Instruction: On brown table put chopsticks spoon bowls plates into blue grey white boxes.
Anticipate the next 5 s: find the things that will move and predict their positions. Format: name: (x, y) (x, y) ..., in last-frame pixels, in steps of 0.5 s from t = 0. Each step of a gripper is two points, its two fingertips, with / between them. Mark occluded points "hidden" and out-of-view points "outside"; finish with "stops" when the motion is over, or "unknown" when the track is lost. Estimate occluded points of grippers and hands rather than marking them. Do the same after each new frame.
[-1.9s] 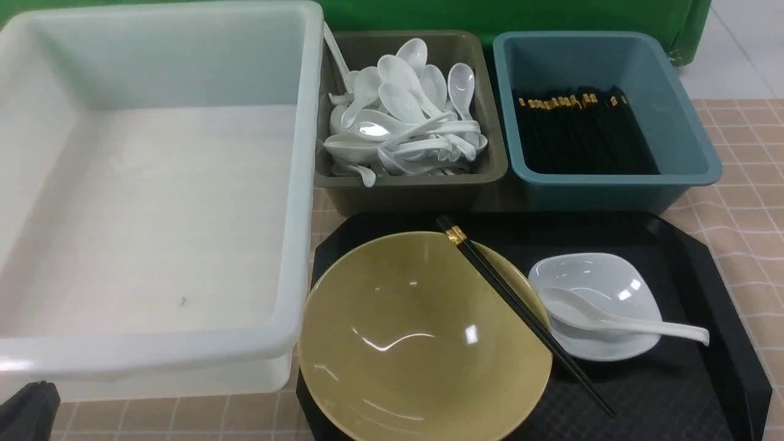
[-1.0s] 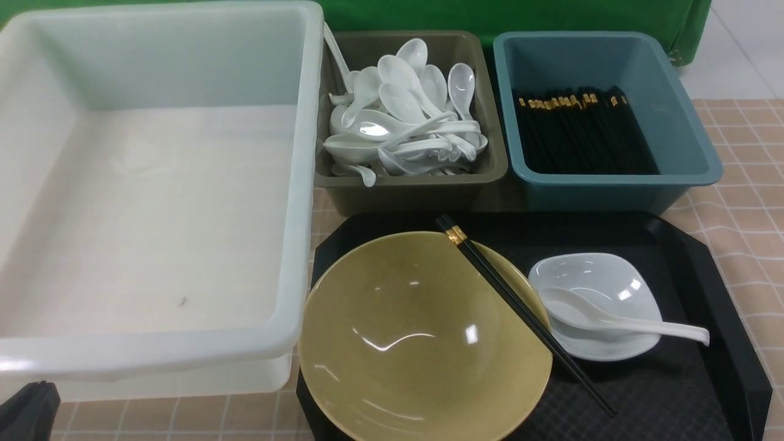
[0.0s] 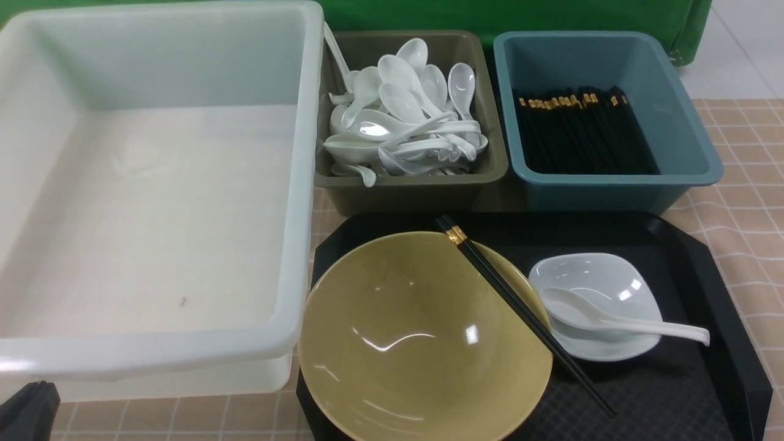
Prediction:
black chopsticks with gold bands: (527, 316) (527, 316) (527, 316) (527, 316) (527, 316) (527, 316) (527, 316) (527, 310) (535, 175) (599, 29) (603, 130)
robot's left gripper: (41, 399)/(41, 399) (55, 369)/(55, 369) (66, 352)/(66, 351) (82, 260)/(82, 260) (196, 256)/(196, 256) (240, 231)/(241, 231) (248, 222)/(248, 223) (249, 221)/(249, 221) (294, 181)/(294, 182) (357, 85)/(357, 85) (346, 107)/(346, 107)
robot's right gripper: outside outside outside outside (666, 316)/(669, 312) (497, 275)/(523, 245) (470, 305)/(504, 270) (476, 298)/(491, 283) (486, 151)/(498, 140) outside (598, 79)/(646, 68)

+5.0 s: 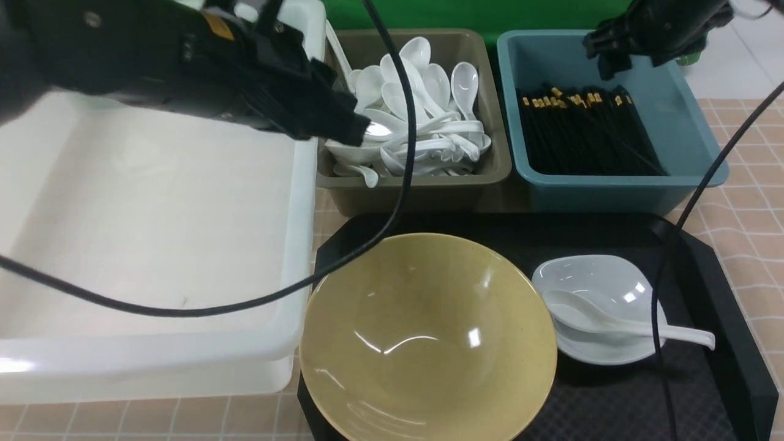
white soup spoon: (616, 318) (616, 318) (617, 319) (622, 316) (609, 215) (470, 21) (355, 81) (355, 81) (355, 81) hidden (355, 81)
large yellow bowl: (426, 339) (426, 339) (426, 339) (426, 339) (426, 339) (426, 339) (426, 339) (426, 339) (415, 292) (390, 192) (178, 83)
robot's left gripper: (346, 107)/(346, 107) (341, 126)/(342, 126) (360, 153)/(361, 153) (362, 158)/(362, 158) (313, 147)/(313, 147) (212, 103)/(212, 103) (281, 117)/(285, 118) (391, 201)/(421, 231) (402, 257)/(427, 282) (418, 245)/(419, 245) (14, 45)/(14, 45)
robot's right gripper: (598, 79)/(646, 68) (582, 192)/(616, 162) (609, 319)/(628, 283) (604, 350)/(619, 319) (591, 248)/(604, 230) (434, 5)/outside (391, 5)/outside (527, 26)/(537, 19) (604, 96)/(607, 93) (613, 85)/(616, 82) (518, 49)/(520, 44)

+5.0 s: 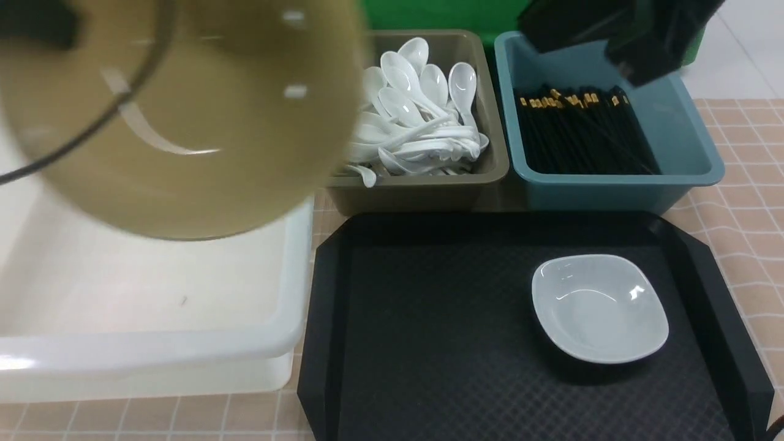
large yellow bowl: (181, 78) (127, 151) (73, 223) (51, 252) stops
small white dish: (601, 310) (601, 310) (601, 310) (601, 310) (601, 310) (604, 312) (532, 249) (260, 28) (202, 115) (238, 165) (238, 165)
robot's left gripper: (59, 34)/(60, 34) outside outside (48, 44)/(110, 31) (507, 237)/(555, 261) (525, 279)/(567, 297) (543, 221)/(543, 221) outside (174, 100)/(175, 100) (179, 131)/(212, 140) outside
robot's right gripper: (529, 42)/(531, 38) (477, 75)/(479, 69) (487, 79)/(489, 73) (580, 72)/(585, 67) outside outside outside (436, 121)/(440, 115) (362, 93)/(365, 87) (372, 87)/(376, 79) (508, 21)/(515, 12)

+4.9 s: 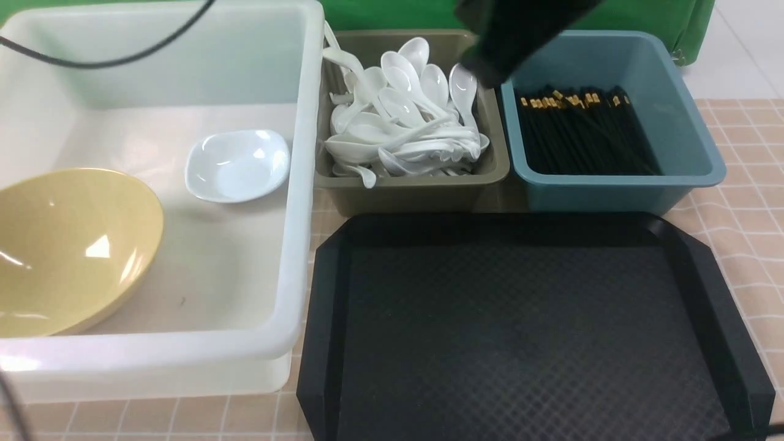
robot's left gripper: outside (93, 114)/(93, 114) outside outside outside outside outside outside outside outside (40, 397)/(40, 397)
robot's right gripper: (473, 24)/(480, 15) (604, 131)/(613, 119) (673, 155)/(684, 142) (689, 173)/(701, 158) (688, 175)/(700, 159) outside outside outside stops

